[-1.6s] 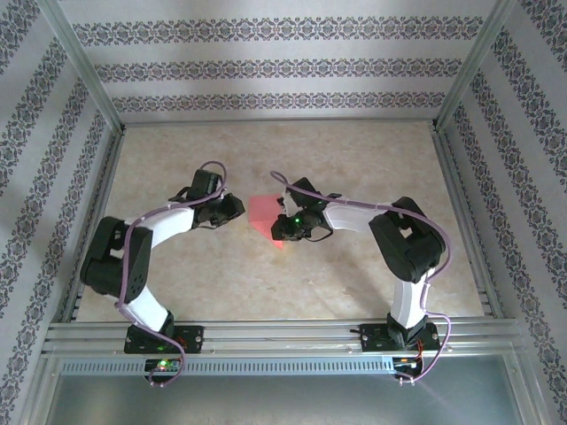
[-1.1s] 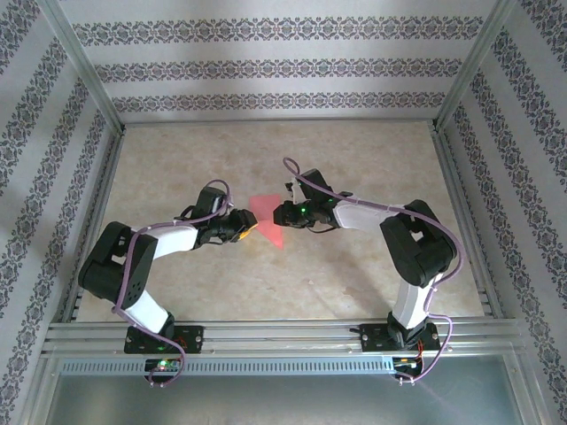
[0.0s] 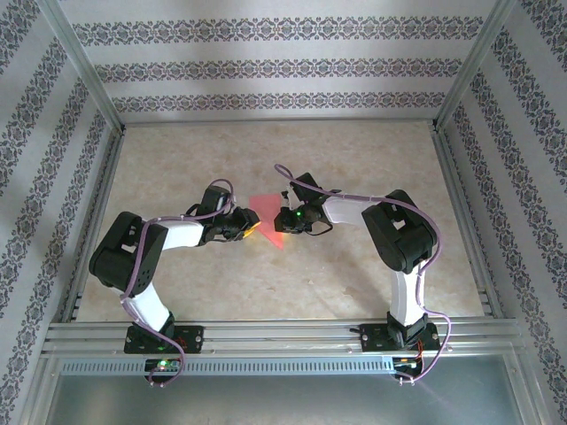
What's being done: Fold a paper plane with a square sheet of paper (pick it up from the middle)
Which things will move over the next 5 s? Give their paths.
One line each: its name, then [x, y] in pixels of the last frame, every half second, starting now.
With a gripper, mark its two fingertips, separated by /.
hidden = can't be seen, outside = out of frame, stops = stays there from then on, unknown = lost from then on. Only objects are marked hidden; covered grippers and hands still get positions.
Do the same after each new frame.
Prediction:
robot's left gripper: [254, 227]/[259, 222] [256, 223]/[260, 219] [258, 221]/[258, 220] [262, 222]/[262, 222] [264, 223]/[264, 223] [268, 223]/[268, 223] [269, 223]/[269, 223] [253, 215]/[258, 207] [252, 235]/[255, 231] [260, 231]/[261, 229] [262, 230]/[263, 229]
robot's right gripper: [276, 229]/[279, 230] [277, 229]/[279, 230] [277, 228]/[279, 229] [277, 219]/[286, 217] [280, 236]/[290, 231] [275, 238]/[285, 231] [279, 239]/[285, 235] stops

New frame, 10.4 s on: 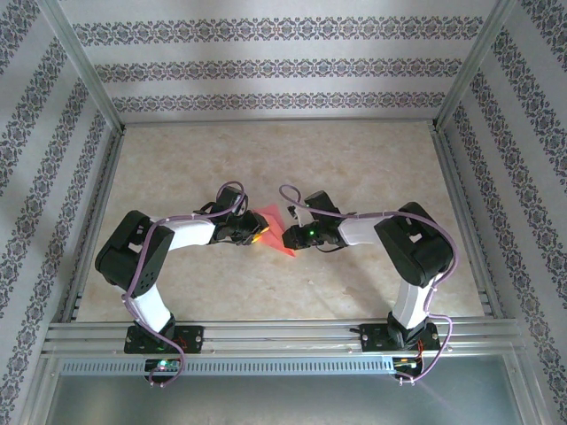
robot's left gripper: [261, 234]/[267, 228] [271, 223]/[275, 220] [277, 222]/[279, 220] [277, 221]/[279, 219] [276, 219]/[278, 217] [276, 222]/[277, 221] [276, 224]/[277, 223] [276, 225]/[277, 224] [275, 221]/[276, 219] [274, 226]/[275, 224] [278, 223]/[279, 221]

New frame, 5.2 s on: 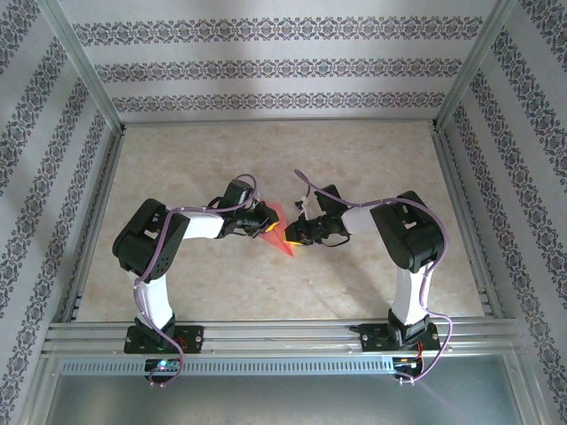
robot's right gripper: [283, 241]/[285, 241] [284, 241]/[285, 241] [284, 241]/[285, 241] [284, 241]/[285, 241] [283, 239]/[286, 240] [287, 232]/[293, 235] [288, 243]/[293, 245] [289, 246]/[291, 247] [287, 248]/[289, 249] [289, 250]/[292, 252] [289, 254]/[290, 254]

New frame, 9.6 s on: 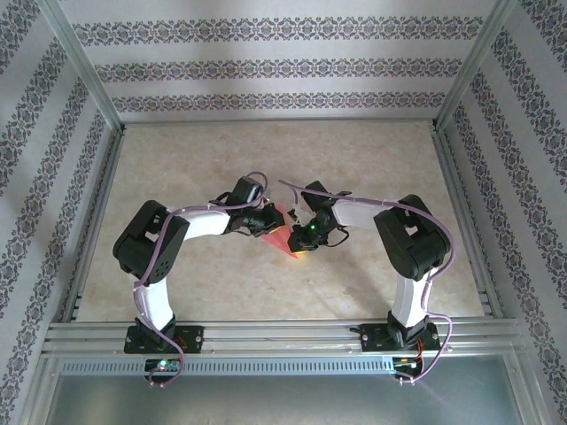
robot's left gripper: [283, 225]/[284, 225] [281, 231]/[282, 230] [281, 231]/[282, 230] [281, 231]/[282, 230] [280, 229]/[282, 228] [285, 227]/[287, 226] [286, 234]/[287, 234] [284, 236]/[286, 235] [284, 236]/[286, 235] [282, 234]/[284, 233] [267, 218]/[270, 217]

